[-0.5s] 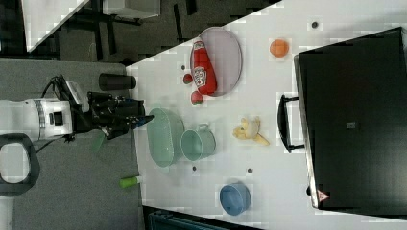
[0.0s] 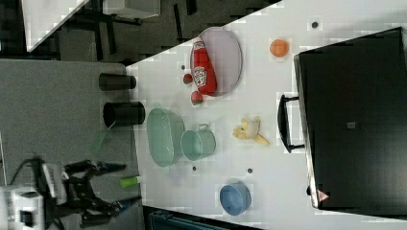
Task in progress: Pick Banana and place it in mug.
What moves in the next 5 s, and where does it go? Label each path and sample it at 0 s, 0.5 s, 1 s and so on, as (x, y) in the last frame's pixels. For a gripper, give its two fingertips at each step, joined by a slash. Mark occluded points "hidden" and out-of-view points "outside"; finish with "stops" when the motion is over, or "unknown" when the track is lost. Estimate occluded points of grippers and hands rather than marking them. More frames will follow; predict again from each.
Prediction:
peeled yellow toy banana: (251, 130) (251, 130) (251, 130) (251, 129) (252, 127) (252, 125) (229, 122) (162, 143) (154, 146) (151, 149) (164, 149)
black robot gripper: (126, 166)/(141, 198) (166, 148)/(182, 175) (207, 130)/(223, 152) (228, 124)/(241, 141) (236, 126)/(245, 137) (243, 128)/(249, 134) (220, 126)/(225, 132) (153, 149)/(158, 156) (145, 151)/(150, 157) (143, 153)/(147, 159) (149, 149)/(154, 159)

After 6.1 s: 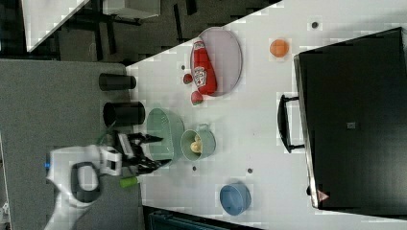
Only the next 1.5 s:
black robot gripper: (163, 139)/(171, 160) (157, 139)/(168, 165) (151, 139)/(165, 170) (148, 139)/(163, 172)

